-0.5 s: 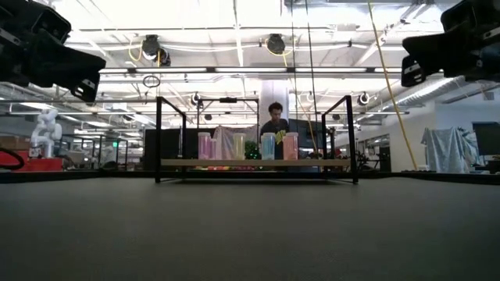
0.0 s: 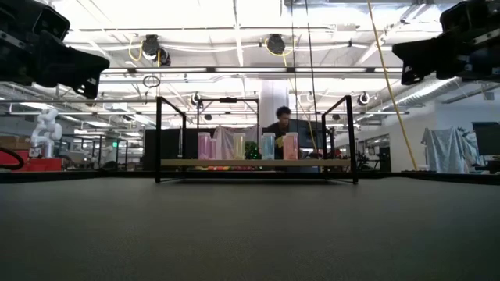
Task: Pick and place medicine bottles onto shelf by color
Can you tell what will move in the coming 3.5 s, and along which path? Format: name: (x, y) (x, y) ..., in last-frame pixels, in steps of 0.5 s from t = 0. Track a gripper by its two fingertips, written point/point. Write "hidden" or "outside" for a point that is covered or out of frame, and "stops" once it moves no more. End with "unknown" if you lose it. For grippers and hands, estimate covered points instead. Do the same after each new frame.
robot's right gripper: (393, 62)/(393, 62) (383, 83)/(383, 83) (383, 79)/(383, 79) stops

